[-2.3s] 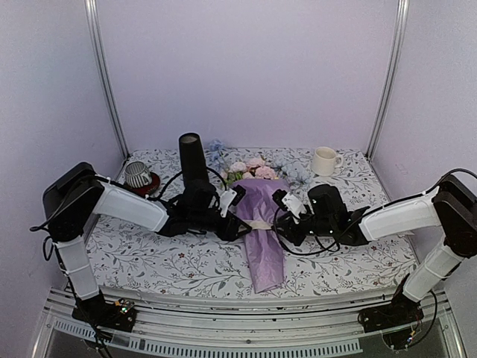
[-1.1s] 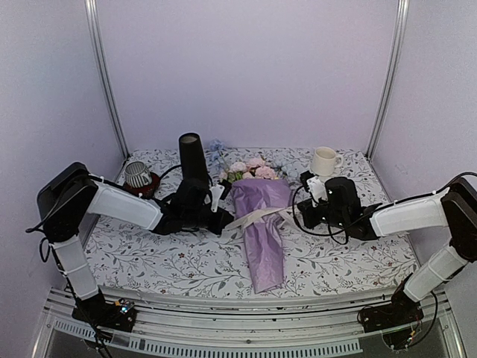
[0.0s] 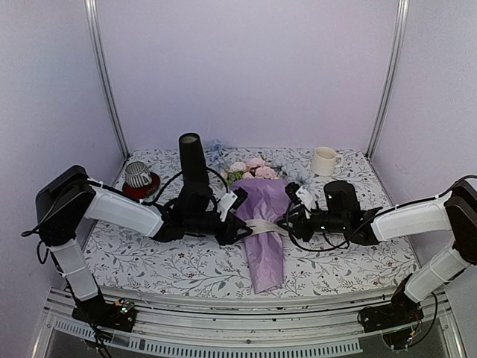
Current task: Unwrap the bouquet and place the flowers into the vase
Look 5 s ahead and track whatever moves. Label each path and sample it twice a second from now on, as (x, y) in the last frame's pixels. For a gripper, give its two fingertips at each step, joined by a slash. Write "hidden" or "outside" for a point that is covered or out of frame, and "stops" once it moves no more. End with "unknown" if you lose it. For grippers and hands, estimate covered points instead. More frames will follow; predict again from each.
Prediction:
cream printed ribbon: (264, 227) (265, 227) (262, 227) (259, 227) (256, 226) (254, 226) (255, 225) (259, 222) (260, 225) stops
robot's left gripper: (246, 226)/(251, 232) (252, 227)/(258, 233) (252, 233)/(252, 233) (247, 223)/(247, 223) (246, 222)/(246, 222) (243, 219)/(243, 219) (242, 219)/(242, 219) (243, 219)/(243, 219) (241, 219)/(241, 219) stops
robot's right gripper: (278, 224)/(283, 218) (276, 224)/(281, 218) (276, 224)/(280, 218) (270, 227)/(276, 220) (267, 227)/(274, 220) (273, 220)/(278, 217) (277, 214)/(278, 213) (247, 159)/(253, 155) (265, 196)/(276, 188) (267, 220)/(277, 212) (261, 223)/(267, 218)

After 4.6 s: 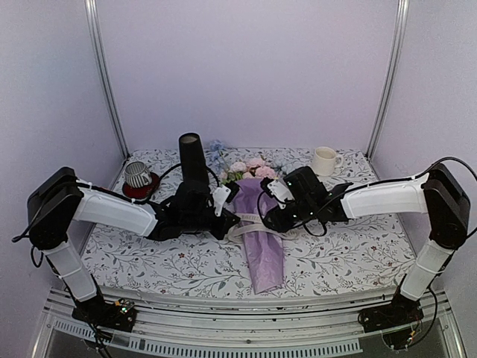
cream printed ribbon: (259, 227) (259, 227) (256, 224) (253, 220) (248, 219) (242, 226) (229, 225) (226, 230) stops
robot's left gripper: (239, 220)/(239, 220) (238, 220)/(238, 220) (238, 219)/(238, 219) (221, 209)/(241, 223) (225, 206)/(243, 223) (228, 207)/(229, 207) (175, 186)/(175, 186) (138, 189)/(138, 189) (117, 199)/(139, 187) (119, 200)/(142, 187) (128, 191)/(153, 182)
robot's right gripper: (265, 221)/(274, 214) (262, 223)/(264, 221) (251, 189)/(252, 188) (241, 161)/(243, 159) (218, 168)/(219, 168) (208, 185)/(211, 184) (222, 186)/(234, 179) (228, 219)/(238, 209) (230, 228)/(238, 219) (231, 238)/(238, 228) (230, 239)/(236, 229)

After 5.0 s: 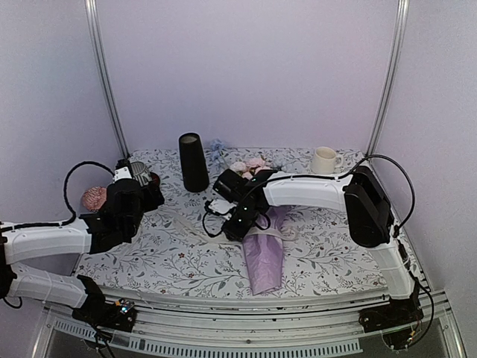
cream printed ribbon: (225, 232) (228, 233) (233, 224) (269, 226) (275, 234) (276, 236) stops
robot's left gripper: (131, 190)/(156, 182) (143, 186)/(168, 183) (173, 192)/(195, 199) (187, 193)/(208, 201) stops
robot's right gripper: (230, 239)/(236, 230) (233, 234)/(233, 233) (259, 192)/(260, 192) (323, 218)/(338, 220) (278, 193)/(294, 187) (253, 234)/(266, 222) (260, 229)/(265, 225) (274, 211)/(274, 211) (267, 226)/(276, 218) (267, 239)/(274, 232) (274, 219)/(275, 219)

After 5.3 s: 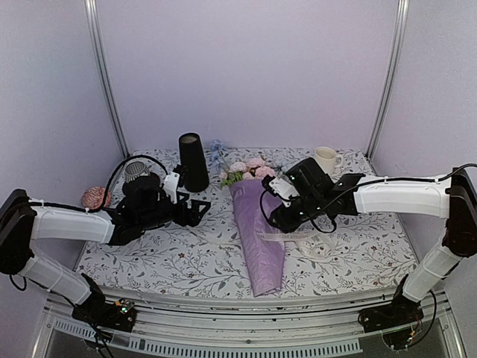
cream printed ribbon: (278, 239) (278, 240) (279, 242) (279, 242) (279, 242) (279, 242) (280, 240) (292, 228) (303, 216) (294, 228) (287, 230)
robot's left gripper: (189, 196)/(210, 205) (190, 196)/(211, 205) (190, 196)/(211, 205) (190, 196)/(211, 205) (190, 196)/(211, 205) (190, 196)/(211, 204) (190, 196)/(211, 204) (190, 196)/(212, 205) (190, 199)/(212, 208) (189, 201)/(211, 210) (211, 233)/(218, 236)
robot's right gripper: (269, 223)/(281, 212) (263, 243)/(273, 233) (269, 244)/(270, 243) (273, 231)/(279, 226) (279, 239)/(296, 229) (278, 242)/(290, 235) (285, 237)/(286, 236) (304, 208)/(305, 207) (389, 138)/(390, 139) (363, 176)/(383, 187) (322, 218)/(334, 219)

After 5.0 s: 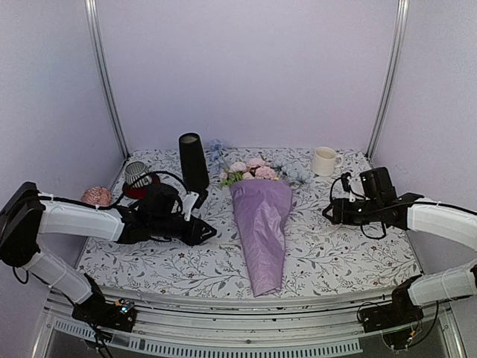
cream printed ribbon: (287, 230) (281, 230) (276, 231) (272, 231) (261, 228) (255, 228) (250, 224) (242, 216) stops
robot's left gripper: (210, 230)/(216, 233) (218, 248)/(226, 251) (207, 243)/(216, 243) (197, 228)/(207, 227) (188, 219)/(206, 213) (184, 219)/(197, 214) (191, 212)/(191, 212) (184, 211)/(184, 211) (171, 215)/(194, 206) (206, 207)/(225, 207) (226, 207)/(242, 208)
robot's right gripper: (324, 213)/(336, 215) (310, 236)/(321, 237) (308, 236)/(318, 238) (314, 219)/(324, 223) (319, 213)/(332, 218) (324, 215)/(330, 217) (327, 214)/(328, 214) (340, 208)/(341, 209) (335, 194)/(349, 201) (313, 188)/(322, 191) (303, 196)/(314, 197)

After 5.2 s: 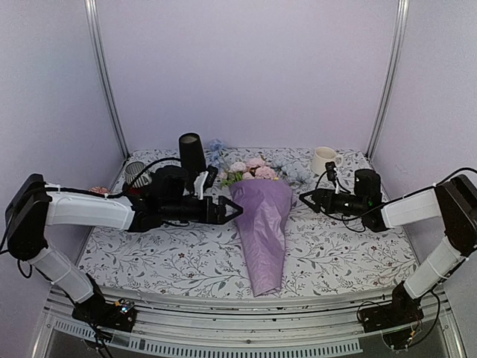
flower bouquet in purple paper: (261, 212) (261, 212) (261, 212) (261, 212) (261, 212) (270, 208) stops
robot's left gripper: (224, 211)/(242, 211) (227, 223)/(242, 221) (225, 225)/(237, 223) (226, 217)/(237, 213) (234, 210)/(243, 206) (247, 205)/(254, 202) (240, 206)/(252, 203) (223, 196)/(239, 196) (223, 203)/(241, 206) (217, 198)/(236, 202) (204, 193)/(224, 196)
robot's right gripper: (300, 197)/(312, 198) (292, 204)/(302, 208) (288, 202)/(298, 206) (276, 207)/(287, 212) (273, 197)/(282, 204) (278, 201)/(289, 208) (286, 194)/(298, 200) (287, 188)/(299, 191) (286, 190)/(298, 187) (303, 193)/(315, 199) (289, 200)/(295, 205)

